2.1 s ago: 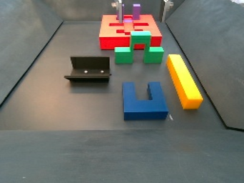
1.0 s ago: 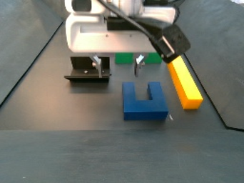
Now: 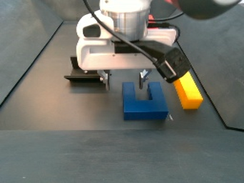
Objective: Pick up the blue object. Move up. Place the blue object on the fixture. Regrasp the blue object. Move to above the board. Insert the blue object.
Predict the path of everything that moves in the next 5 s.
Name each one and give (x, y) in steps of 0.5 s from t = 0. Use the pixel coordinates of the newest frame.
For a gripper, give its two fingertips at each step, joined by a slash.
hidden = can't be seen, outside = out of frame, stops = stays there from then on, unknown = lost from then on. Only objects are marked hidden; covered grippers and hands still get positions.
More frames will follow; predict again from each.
blue U-shaped block: (144, 102) (144, 102) (144, 102) (141, 100) (141, 98) (140, 97) (135, 87) (128, 75) (116, 63) (101, 51) (94, 44)
gripper: (107, 87)/(138, 86) (108, 89)/(138, 88) (109, 90)/(138, 89) (116, 87)/(130, 87) (117, 86)/(130, 85) (116, 85)/(129, 85) (116, 73)/(130, 73) (110, 66)/(124, 66) (90, 47)/(105, 48) (80, 36)/(95, 37) (74, 28)/(88, 29)

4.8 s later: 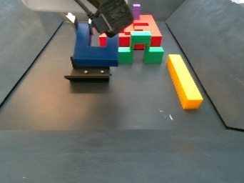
blue U-shaped block: (96, 46) (90, 41) (83, 44) (83, 47) (85, 53) (86, 58) stops
gripper: (76, 31)/(90, 31) (71, 25)/(85, 26) (65, 29)/(78, 31) (62, 32)/(75, 33) (66, 37)/(79, 38) (66, 43)/(79, 45) (57, 41)/(86, 44) (53, 39)/(82, 42) (53, 40)/(82, 42) (53, 41)/(82, 42) (55, 41)/(83, 42)

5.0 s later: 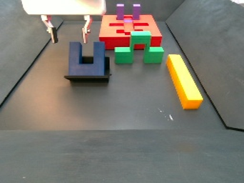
blue U-shaped block: (87, 59) (87, 59) (87, 59) (87, 59) (87, 59) (87, 59) (87, 59) (84, 59) (86, 59) (85, 59) (84, 54)
gripper: (55, 41)/(83, 42) (58, 38)/(86, 39) (58, 35)/(85, 37) (53, 35)/(81, 37) (57, 41)/(86, 42) (57, 42)/(85, 42) (58, 48)/(86, 48) (66, 49)/(79, 49) stops

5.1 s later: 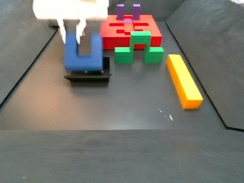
blue U-shaped block: (83, 53) hidden hidden hidden hidden hidden hidden (122, 4) (125, 11) (130, 18) (132, 18)
gripper: (64, 40)/(77, 41) outside outside outside outside outside outside outside (108, 1)/(119, 2) (113, 8)/(123, 8) (116, 9)/(126, 9)

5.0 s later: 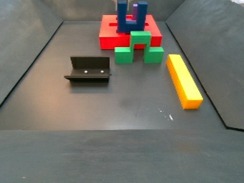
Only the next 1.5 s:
blue U-shaped block: (132, 18) (132, 22) (131, 26) (131, 29)
gripper: (116, 9)/(126, 9) (116, 10)/(126, 10) (116, 15)/(126, 15) (116, 22)/(126, 22)

